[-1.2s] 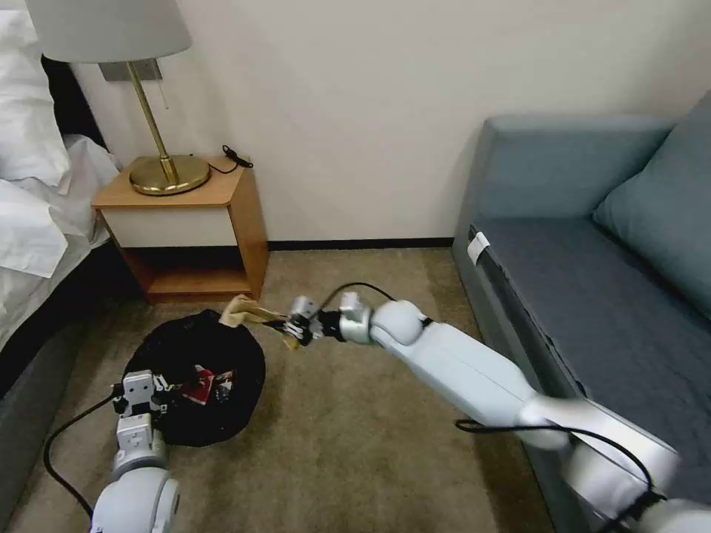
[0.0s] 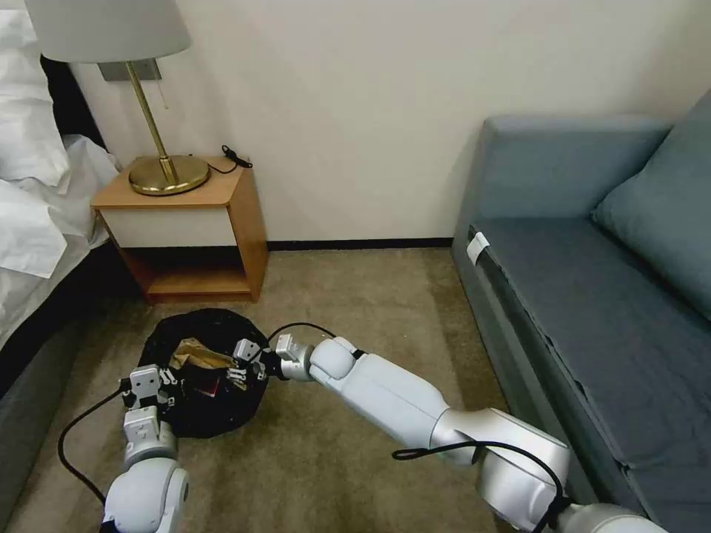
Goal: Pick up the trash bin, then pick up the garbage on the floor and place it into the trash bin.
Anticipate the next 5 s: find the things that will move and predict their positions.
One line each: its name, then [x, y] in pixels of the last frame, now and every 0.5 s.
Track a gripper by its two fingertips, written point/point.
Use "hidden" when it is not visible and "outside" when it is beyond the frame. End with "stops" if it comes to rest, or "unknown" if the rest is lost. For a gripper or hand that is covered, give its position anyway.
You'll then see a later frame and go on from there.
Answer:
trash bin with black liner: [201, 373] [196, 376] [190, 378] [181, 380] [172, 381] stops
crumpled brown paper: [201, 355] [199, 369] [197, 384] [185, 386] [171, 385] stops
robot's left gripper: [154, 358]/[156, 357] [152, 363]/[154, 363] [139, 377]/[141, 376] [134, 382]/[135, 380] [110, 399]/[129, 380] [48, 374]/[111, 349] [133, 323]/[192, 321] [178, 324]/[229, 328] stops
robot's right gripper: [218, 361]/[214, 371] [230, 340]/[218, 373] [310, 266]/[283, 292] [358, 256]/[328, 273] [372, 269]/[341, 284] [397, 264]/[363, 270] [403, 301]/[368, 303] [410, 301]/[376, 299] stops

